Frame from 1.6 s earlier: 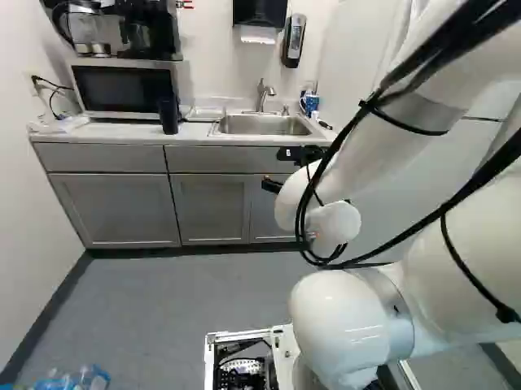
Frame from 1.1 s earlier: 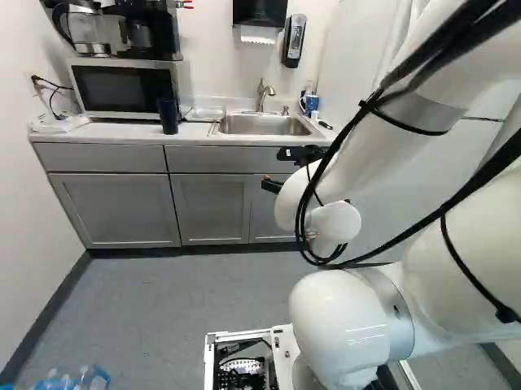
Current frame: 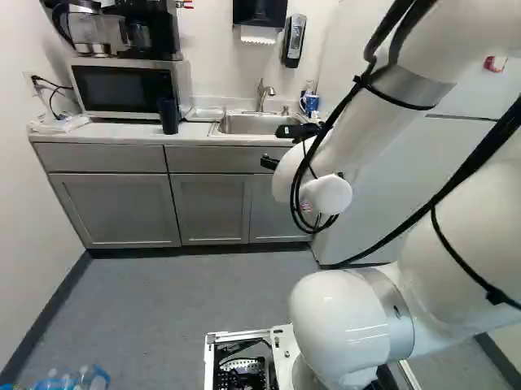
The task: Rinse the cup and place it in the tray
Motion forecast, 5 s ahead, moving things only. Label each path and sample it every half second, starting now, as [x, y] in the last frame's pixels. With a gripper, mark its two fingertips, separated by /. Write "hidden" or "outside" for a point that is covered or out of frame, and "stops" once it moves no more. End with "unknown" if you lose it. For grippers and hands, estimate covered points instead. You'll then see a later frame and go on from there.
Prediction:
black two-finger gripper: [265, 158]/[309, 158] [265, 148]/[309, 149] [265, 138]/[308, 139] [265, 128]/[308, 129] [265, 118]/[308, 118] [265, 109]/[308, 109] [265, 100]/[308, 101] [265, 94]/[308, 95] [265, 88]/[308, 89] [265, 84]/[308, 84] [265, 78]/[308, 79]

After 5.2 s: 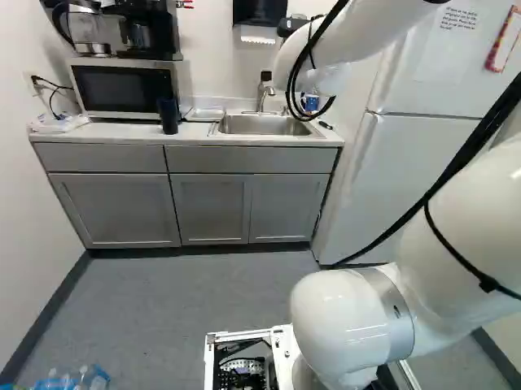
dark blue cup: [168, 116] [168, 116] [158, 120] [148, 125] [131, 134] [118, 142] [109, 149] stops
black two-finger gripper: [265, 76]/[309, 76] [265, 69]/[309, 70] [265, 69]/[309, 70] [265, 69]/[309, 70] [265, 69]/[309, 70] [265, 69]/[309, 70] [265, 69]/[309, 70] [265, 69]/[309, 70] [265, 69]/[308, 70] [259, 71]/[300, 71] [250, 76]/[289, 75]

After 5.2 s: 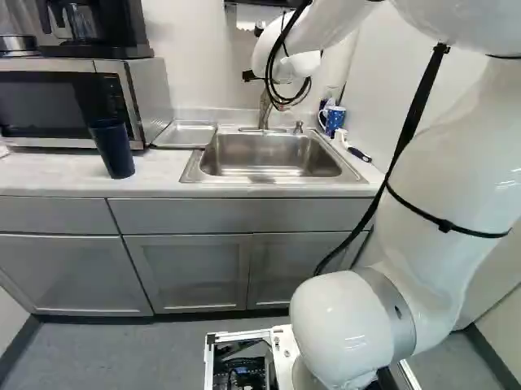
black two-finger gripper: [246, 79]/[284, 77] [239, 85]/[276, 82] [235, 89]/[271, 85] [234, 87]/[268, 84] [232, 81]/[267, 78] [232, 78]/[266, 76] [232, 77]/[266, 76] [230, 78]/[266, 76] [228, 79]/[265, 77] [227, 83]/[265, 80] [229, 94]/[267, 91]

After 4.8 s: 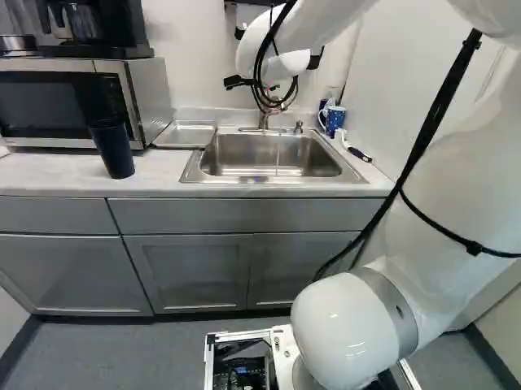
black two-finger gripper: [228, 89]/[266, 85] [230, 103]/[269, 100] [237, 119]/[276, 115] [245, 130]/[285, 127] [249, 139]/[289, 135] [239, 138]/[279, 134] [228, 136]/[268, 133] [216, 136]/[255, 132] [201, 138]/[240, 132] [186, 140]/[225, 132] [169, 143]/[211, 133]

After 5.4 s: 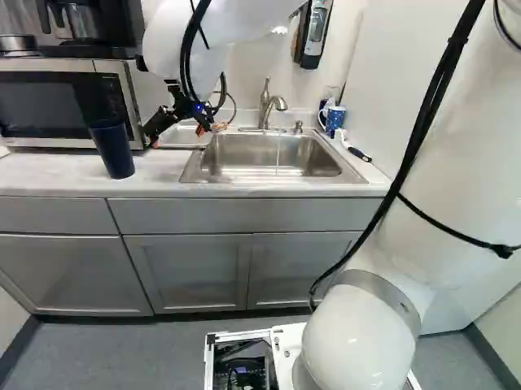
black two-finger gripper: [155, 147]/[199, 135] [134, 150]/[181, 137] [114, 153]/[164, 138] [96, 156]/[149, 140] [88, 158]/[144, 143] [86, 160]/[142, 146] [85, 161]/[142, 147] [85, 161]/[142, 149] [83, 159]/[141, 149] [79, 157]/[140, 149] [77, 155]/[140, 149]

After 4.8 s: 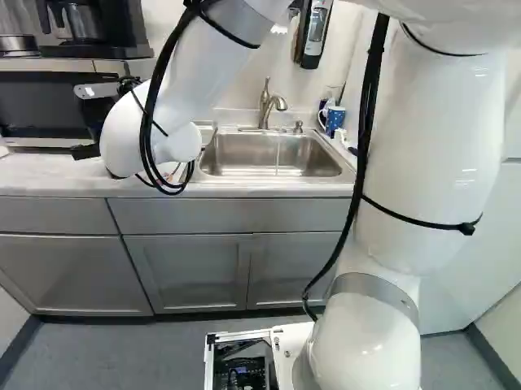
dark blue cup: [113, 149] [113, 149] [113, 149] [114, 148] [114, 136] [124, 126] [141, 125] [161, 123] [179, 123] [196, 123] [212, 123]
black two-finger gripper: [77, 155]/[139, 149] [78, 155]/[142, 149] [84, 154]/[140, 149] [93, 149]/[133, 147] [94, 137]/[135, 135] [104, 126]/[145, 125] [121, 125]/[161, 123] [143, 123]/[180, 121] [162, 121]/[198, 120] [180, 120]/[214, 119] [197, 119]/[230, 118]

